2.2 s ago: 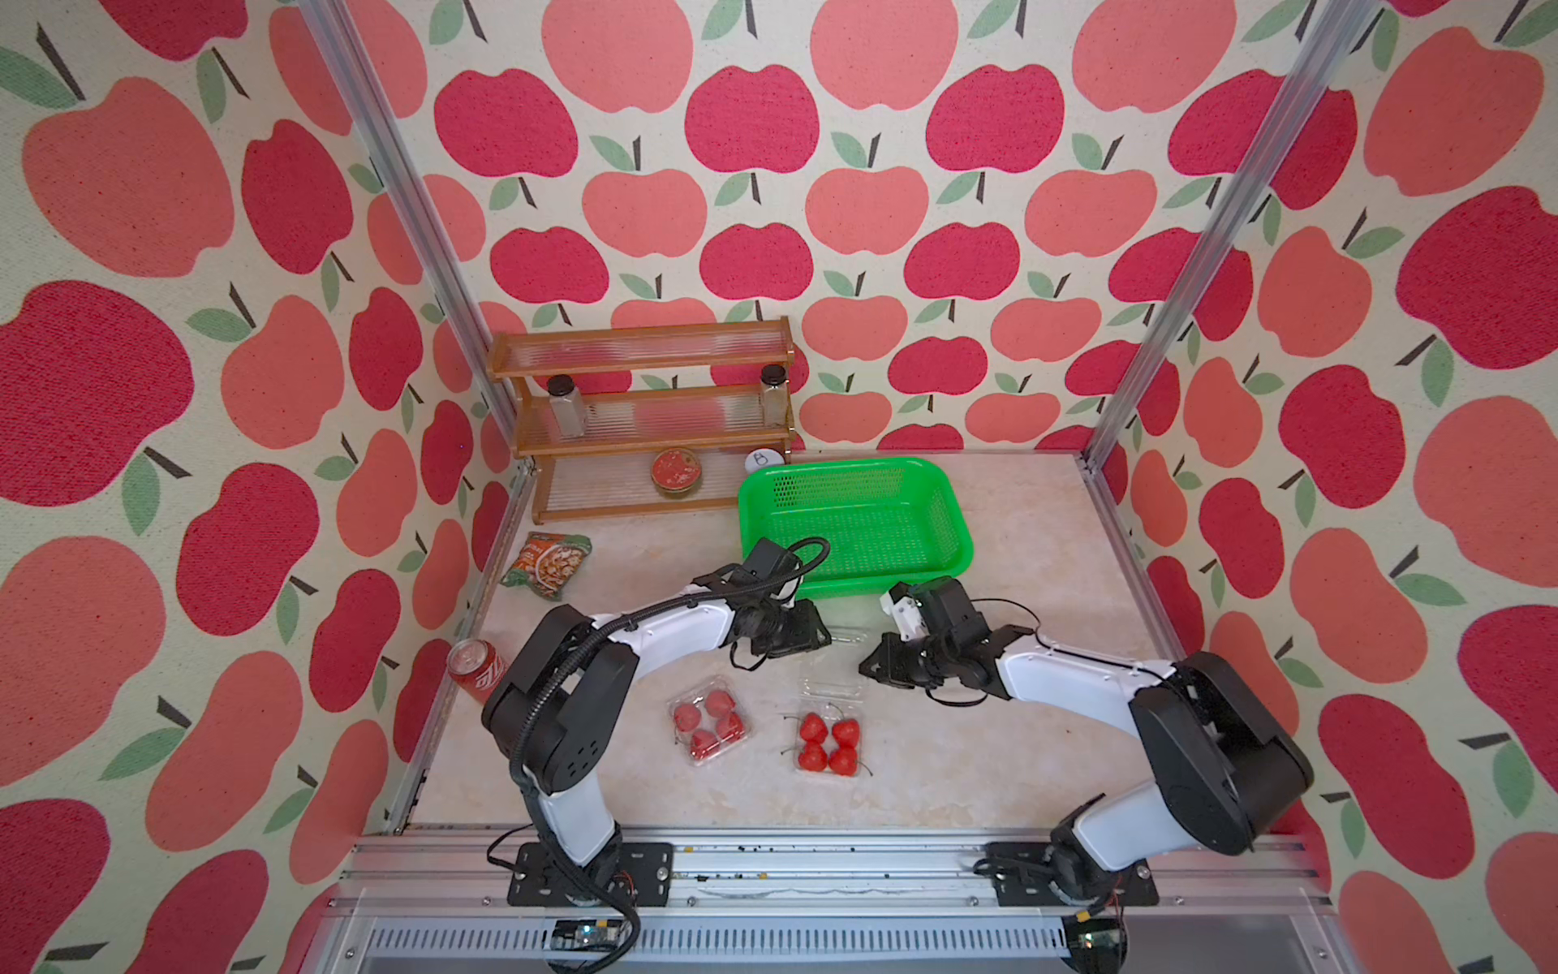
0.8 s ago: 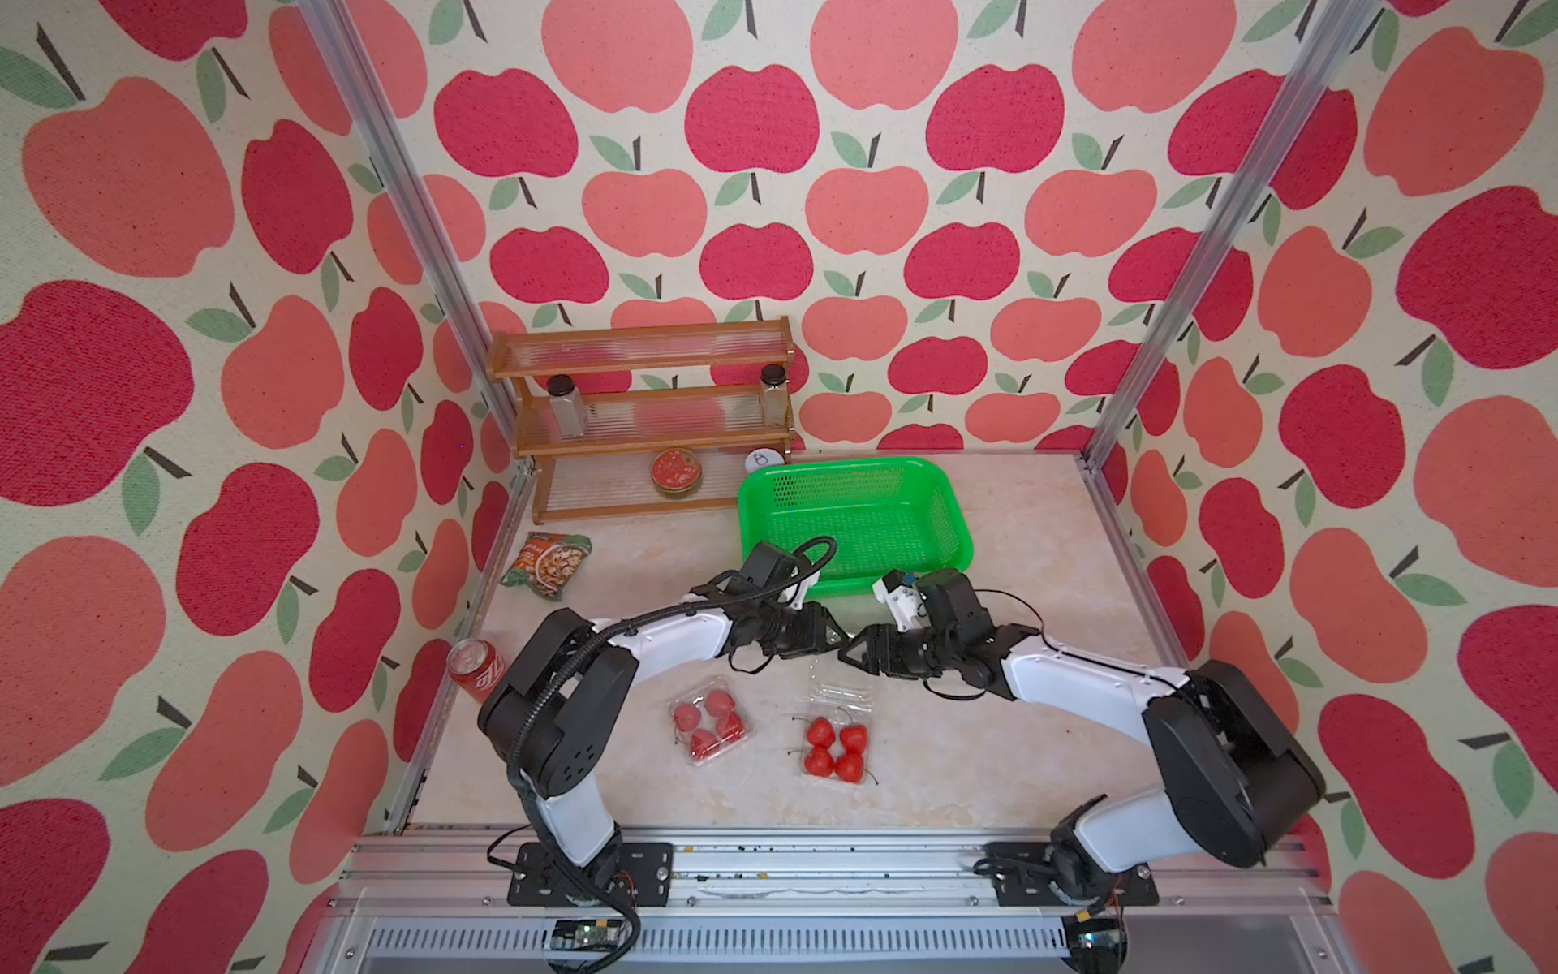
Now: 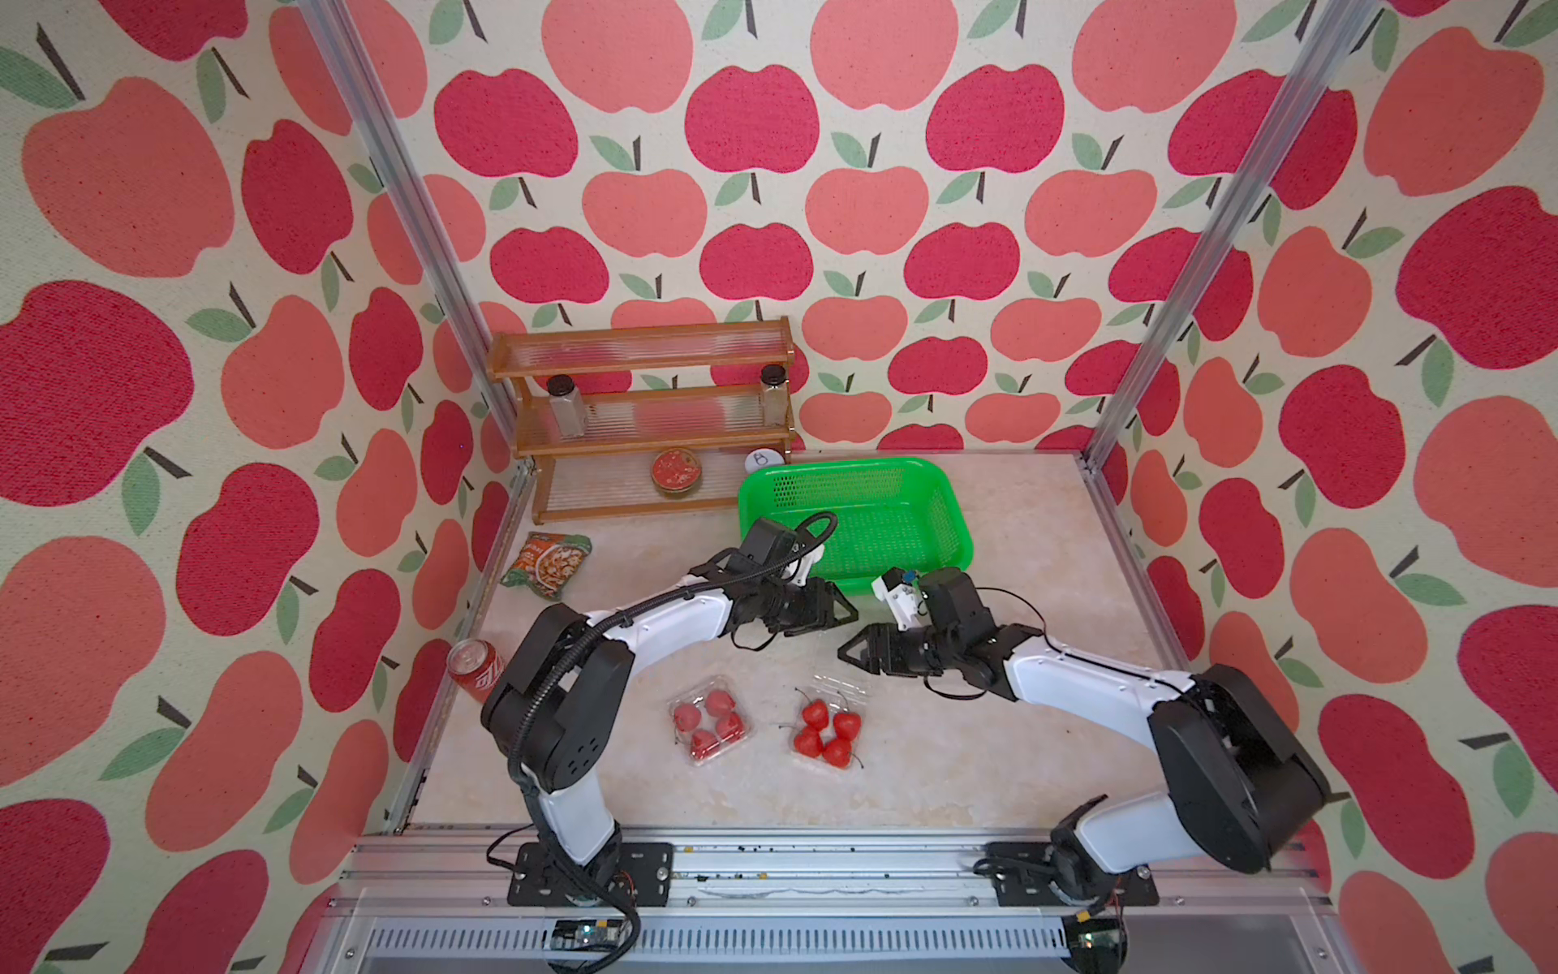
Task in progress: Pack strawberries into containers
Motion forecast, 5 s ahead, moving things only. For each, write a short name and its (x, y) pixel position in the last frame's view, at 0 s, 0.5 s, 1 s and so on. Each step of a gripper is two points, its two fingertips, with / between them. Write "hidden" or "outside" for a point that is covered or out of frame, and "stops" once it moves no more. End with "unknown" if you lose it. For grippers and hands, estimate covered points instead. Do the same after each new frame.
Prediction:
robot's left gripper: (831, 622)/(855, 617) (829, 610)/(853, 603) (795, 585)/(821, 575) (753, 645)/(782, 631) (744, 667)/(774, 652) (737, 686)/(767, 670) (749, 722)/(779, 708) (768, 750)/(796, 739) (770, 768)/(794, 758) (768, 757)/(792, 747) (776, 751)/(794, 744)
robot's right gripper: (839, 653)/(860, 656) (837, 653)/(858, 655) (836, 647)/(856, 647) (830, 655)/(848, 653) (815, 685)/(830, 679) (803, 716)/(819, 709) (798, 732)/(816, 727) stops

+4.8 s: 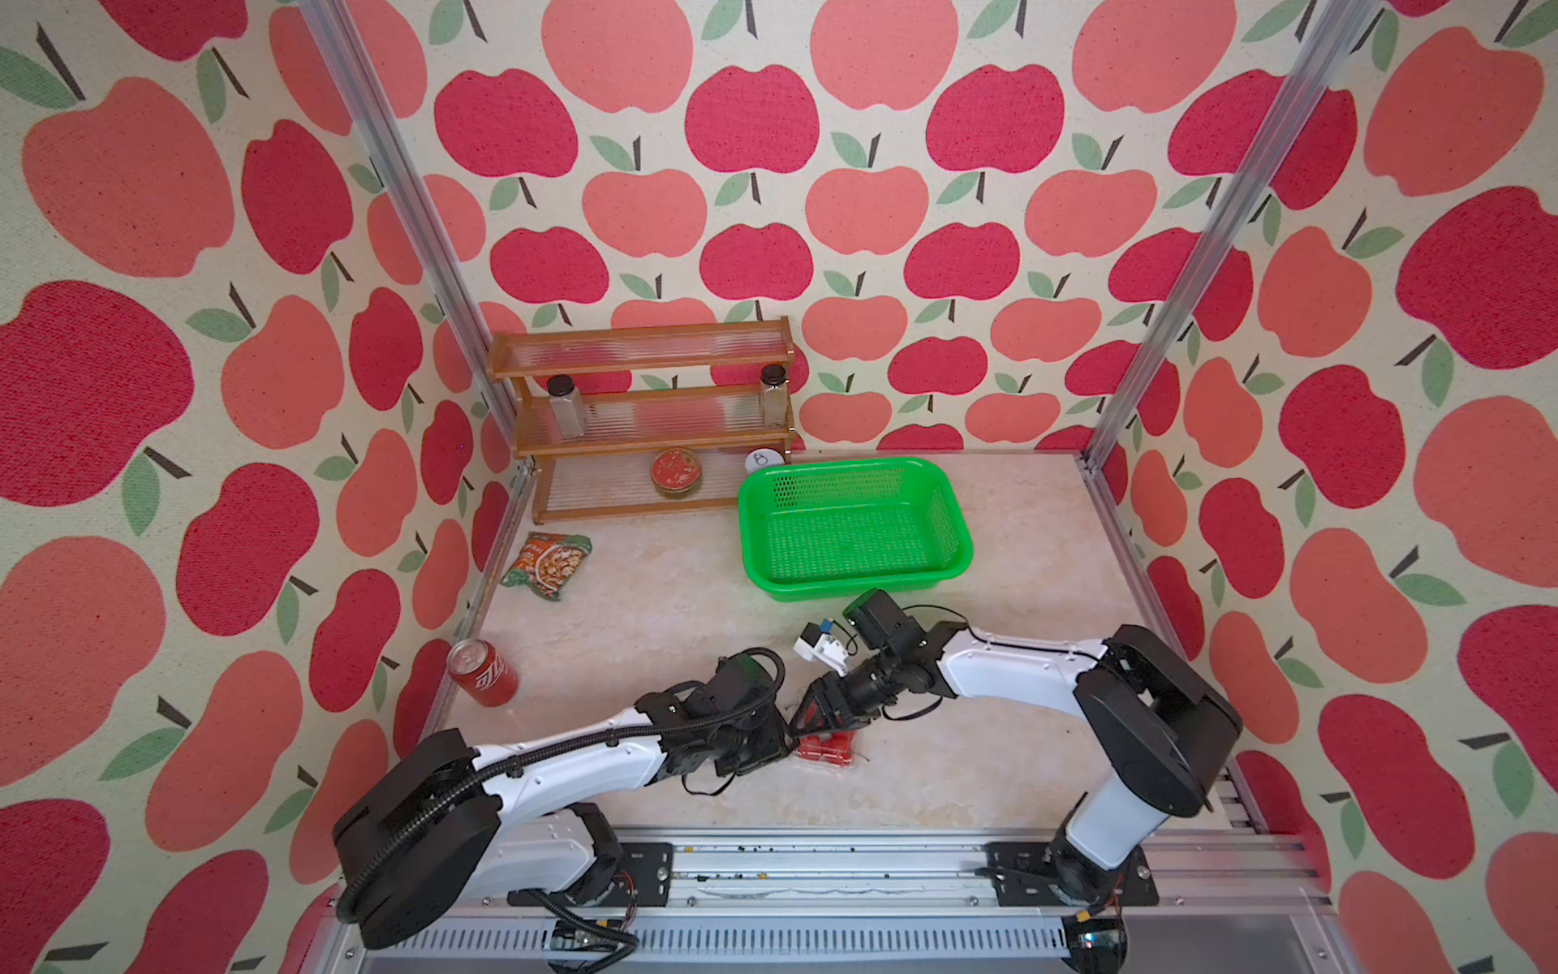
robot's right gripper: (791, 733)/(808, 732) (790, 732)/(807, 731) (791, 733)/(809, 733) (791, 734)/(809, 734) (796, 730)/(814, 732) (843, 696)/(867, 700) (876, 762)/(904, 770) (863, 750)/(883, 757) stops

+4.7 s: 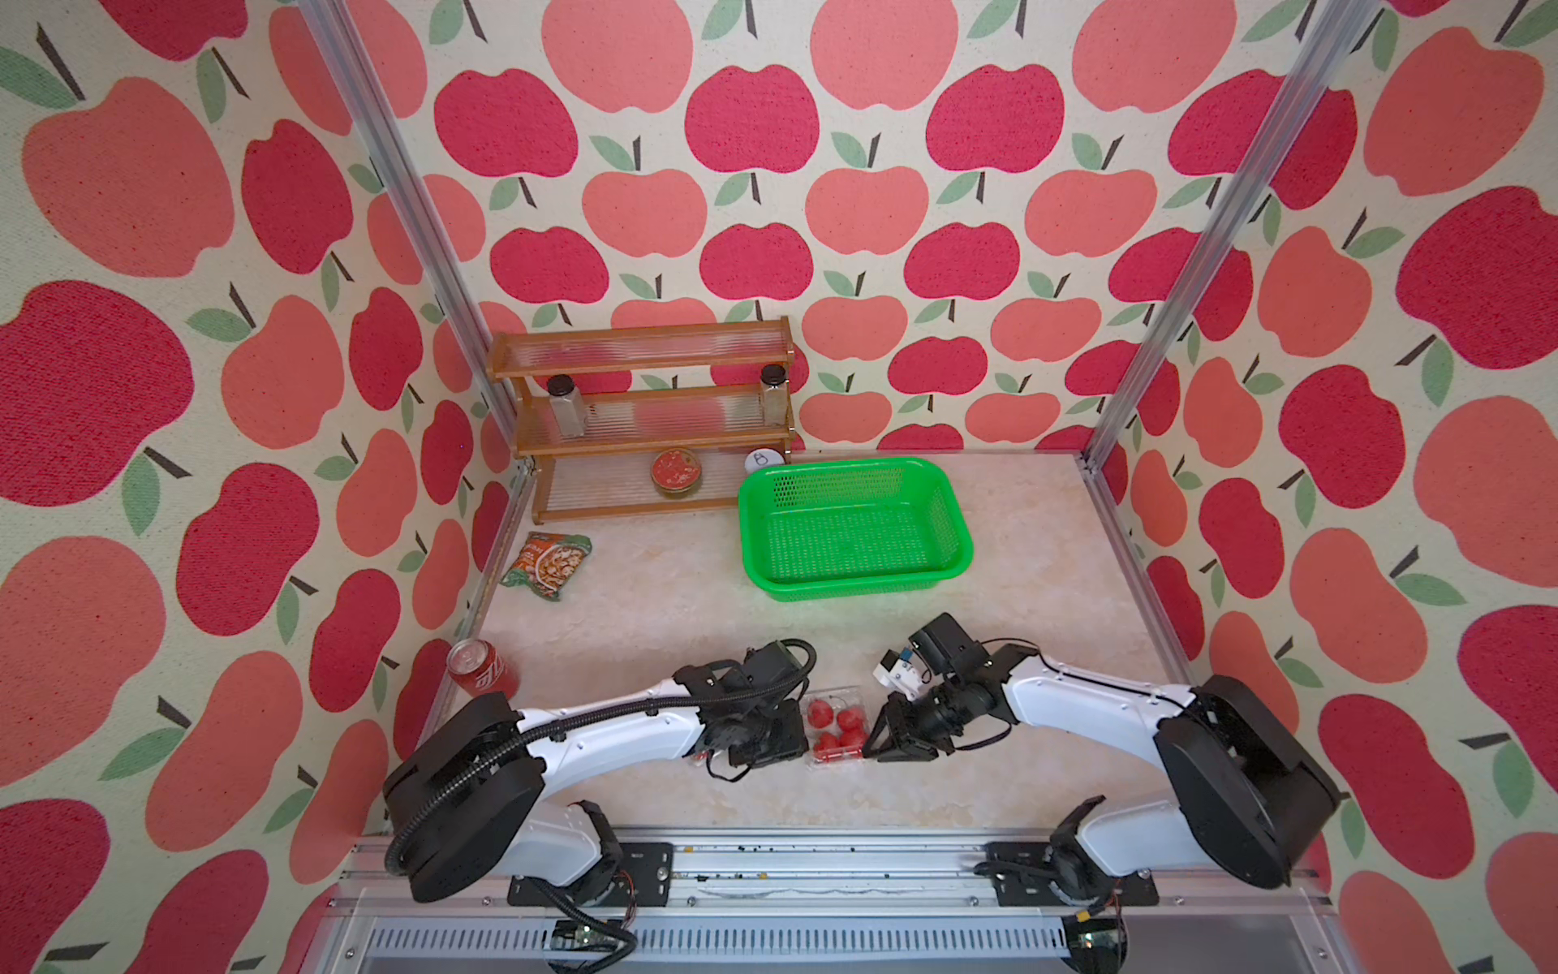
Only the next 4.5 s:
robot's left gripper: (786, 753)/(804, 748) (785, 746)/(804, 741) (783, 738)/(802, 733) (785, 708)/(806, 703) (687, 636)/(743, 609) (528, 627)/(586, 593) (563, 602)/(618, 586) stops
robot's right gripper: (865, 754)/(877, 758) (864, 753)/(874, 756) (858, 743)/(874, 748) (858, 720)/(886, 727) (896, 694)/(948, 698) (994, 588)/(1058, 597) (1005, 592)/(1066, 596) (1003, 583)/(1062, 586) stops

